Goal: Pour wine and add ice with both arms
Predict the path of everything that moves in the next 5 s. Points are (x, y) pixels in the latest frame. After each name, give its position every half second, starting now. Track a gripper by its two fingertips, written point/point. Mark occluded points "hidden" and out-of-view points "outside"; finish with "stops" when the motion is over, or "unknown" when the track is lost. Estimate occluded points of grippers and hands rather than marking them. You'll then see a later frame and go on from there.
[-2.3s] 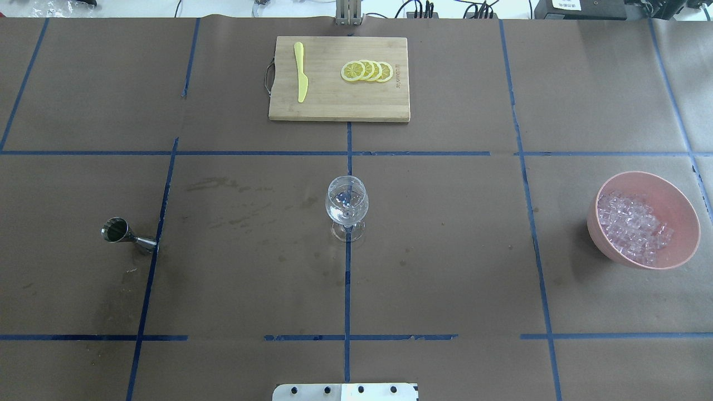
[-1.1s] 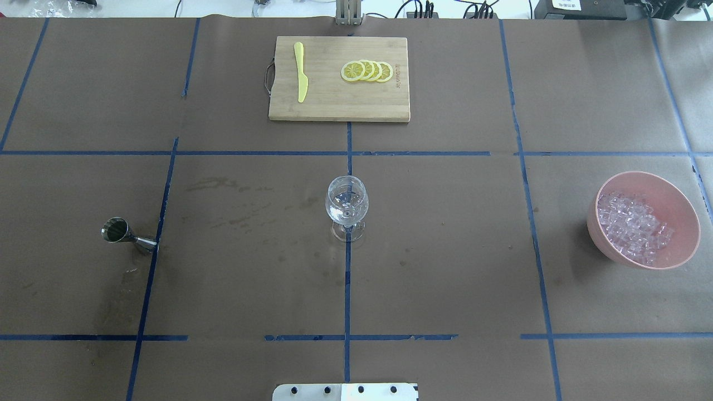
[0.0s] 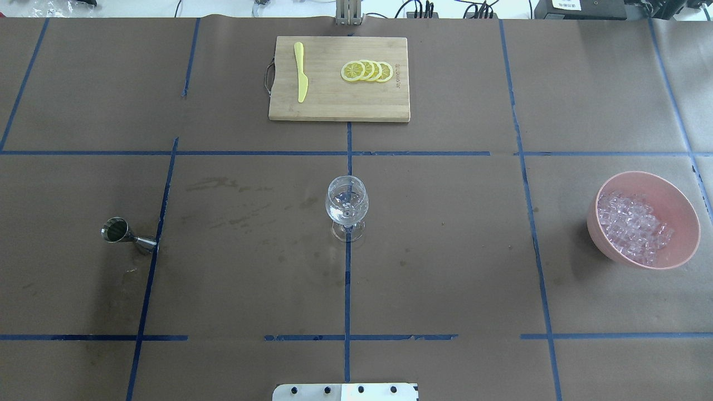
robot's left gripper: outside outside outside/(29, 131) (48, 140)/(90, 159) (80, 185)/(124, 198) (91, 213)/(135, 225) (104, 225)/(147, 235) (109, 232)/(150, 242) (111, 235)/(152, 244) (116, 237)/(156, 246) (126, 235)/(153, 241)

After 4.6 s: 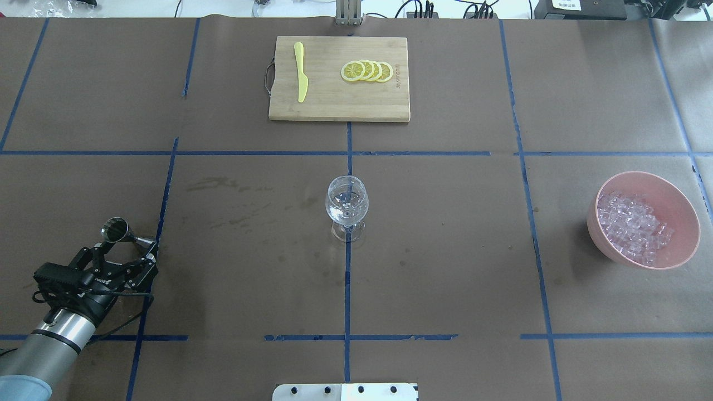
steel jigger: (128, 235) (128, 235) (128, 235) (127, 235) (126, 234) (124, 231) (123, 228) (128, 215) (156, 193) (218, 174) (263, 165)
robot's left gripper: (117, 237)/(156, 246) (128, 234)/(152, 239) (130, 232)/(148, 235) (128, 230)/(146, 233) (129, 229)/(147, 232) (131, 227)/(141, 229) (131, 225)/(141, 226) (131, 214)/(141, 217) (164, 188)/(174, 192) (224, 170)/(234, 174) (267, 160)/(278, 165)

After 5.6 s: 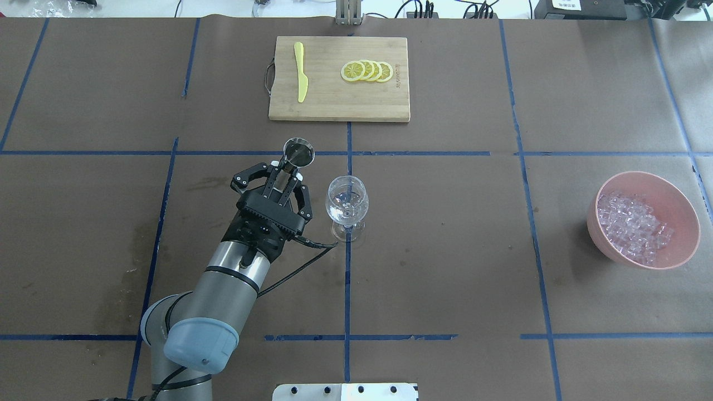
steel jigger: (295, 159) (302, 167) (302, 177) (302, 180) (302, 182) (301, 178) (301, 175) (300, 170) (298, 164) (304, 158) (264, 173)
robot's left gripper: (289, 155)/(299, 161) (294, 158)/(303, 165) (297, 165)/(305, 173) (298, 168)/(304, 175) (300, 167)/(305, 174) (301, 163)/(304, 170) (299, 158)/(301, 165) (300, 153)/(300, 160) (297, 147)/(298, 154) (298, 140)/(305, 148) (266, 155)/(275, 163)

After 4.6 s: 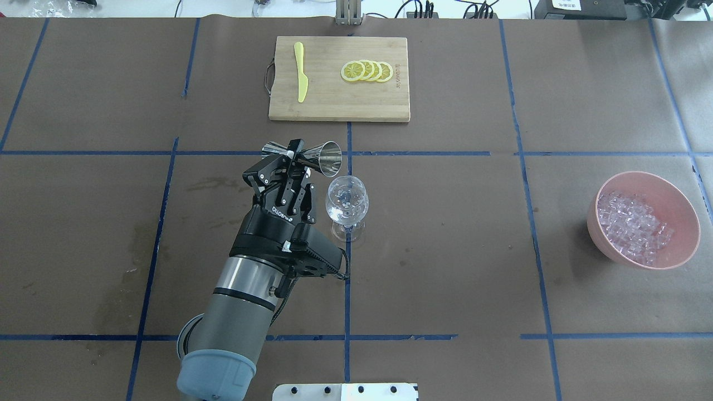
steel jigger: (305, 157) (259, 175) (206, 195) (150, 209) (120, 210) (112, 203) (111, 196) (115, 194) (118, 198) (125, 203) (129, 211)
robot's left gripper: (298, 141)/(305, 149) (260, 158)/(270, 166) (206, 183)/(216, 191) (154, 203)/(163, 211) (133, 209)/(142, 215) (123, 199)/(132, 202) (118, 192)/(127, 193) (123, 190)/(132, 191) (124, 195)/(134, 197) (129, 201)/(138, 202) (139, 206)/(147, 207)

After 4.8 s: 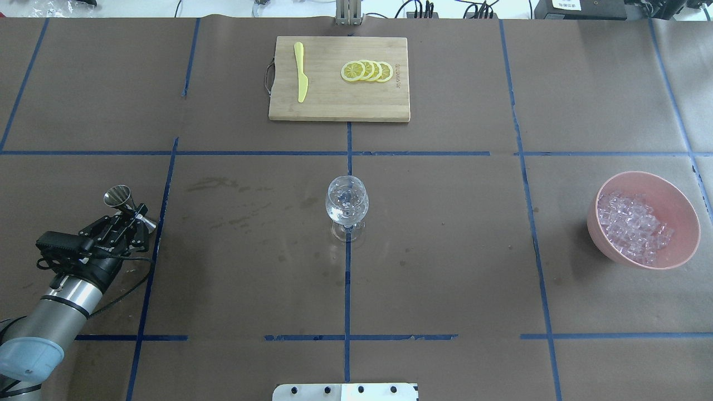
robot's left gripper: (136, 205)/(145, 206) (138, 207)/(148, 209) (125, 209)/(158, 214) (118, 206)/(158, 212) (108, 192)/(150, 197) (111, 180)/(153, 189) (90, 132)/(131, 149) outside/(46, 92) outside outside outside

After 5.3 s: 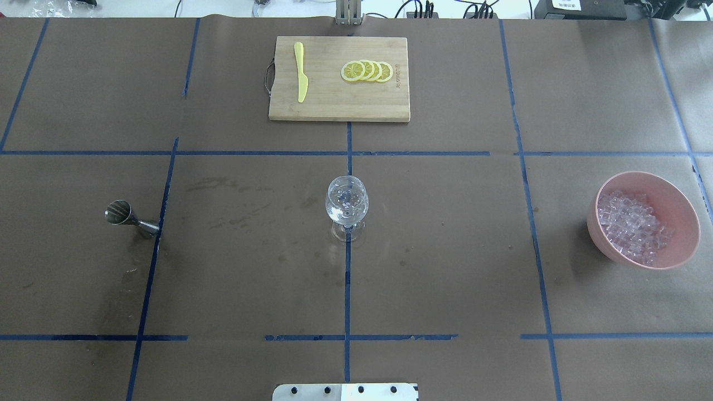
clear ice cube: (625, 227) (625, 227) (625, 227) (625, 227) (625, 227) (625, 227) (625, 227) (628, 224) (626, 201) (576, 165) (518, 137)
robot's right gripper: outside (672, 188)/(712, 179) (650, 209)/(683, 200) (641, 221)/(671, 208) (628, 218)/(654, 205) (626, 221)/(648, 210) (626, 225)/(646, 214) (630, 221)/(641, 215) (632, 198)/(643, 192) (581, 152)/(594, 148) (477, 130)/(492, 128)

